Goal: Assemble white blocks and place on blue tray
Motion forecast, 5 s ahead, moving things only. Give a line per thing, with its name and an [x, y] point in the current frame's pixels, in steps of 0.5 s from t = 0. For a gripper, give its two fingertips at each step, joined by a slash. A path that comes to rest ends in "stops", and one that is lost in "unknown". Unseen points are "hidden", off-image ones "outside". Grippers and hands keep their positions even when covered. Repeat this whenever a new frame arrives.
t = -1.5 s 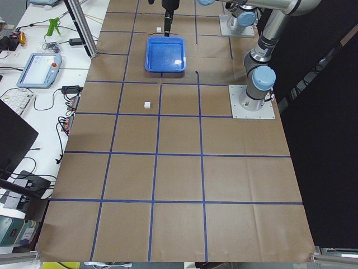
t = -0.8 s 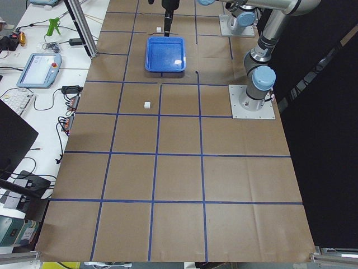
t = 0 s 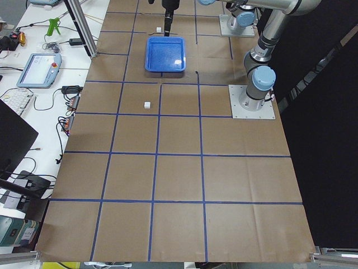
small white block: [147, 105] [147, 105] [147, 105] [147, 105] [147, 105] [147, 105] [147, 105] [147, 105] [148, 97] [149, 86] [152, 76]
robot's left gripper: [167, 37]/[169, 25] [167, 37]/[169, 25] [167, 36]/[169, 25] [166, 37]/[168, 25] [157, 54]/[158, 42] [143, 84]/[146, 72] [145, 104]/[148, 92] [144, 110]/[147, 99] [146, 108]/[147, 103] [147, 99]/[148, 95] [149, 73]/[152, 70]
robot's right gripper: outside outside outside outside outside outside outside outside outside [168, 0]/[156, 1] [171, 14]/[160, 13]

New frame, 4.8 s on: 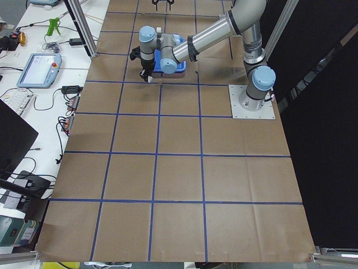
small white block: [149, 79] [157, 70] [165, 60] [170, 54] stops
small white block: [159, 30] [159, 30] [159, 30] [159, 30] [159, 30] [159, 29] [158, 28] [157, 25] [157, 21] [161, 30] [165, 39]
robot's left gripper: [147, 82]/[150, 78] [155, 59]/[160, 58] [164, 54]/[169, 53] [169, 56]/[174, 56] [169, 56]/[174, 56] [165, 54]/[176, 55] [165, 44]/[177, 44] [169, 33]/[183, 30] [171, 35]/[179, 26] [172, 34]/[174, 23] [172, 35]/[172, 24]
robot's right gripper: [170, 10]/[158, 10] [171, 18]/[159, 18] [168, 22]/[157, 22] [167, 26]/[155, 25] [166, 28]/[155, 27] [165, 28]/[156, 28] [162, 29]/[158, 28] [159, 25]/[155, 24] [160, 21]/[155, 20] [163, 30]/[159, 29] [168, 42]/[164, 41]

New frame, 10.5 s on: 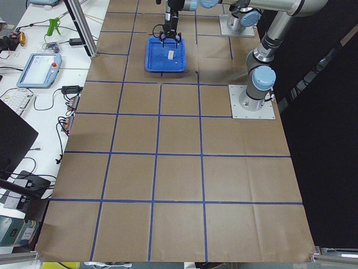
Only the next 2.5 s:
robot's right gripper: [176, 49]/[164, 47] [176, 35]/[164, 33] [172, 19]/[163, 14] [170, 1]/outside outside outside

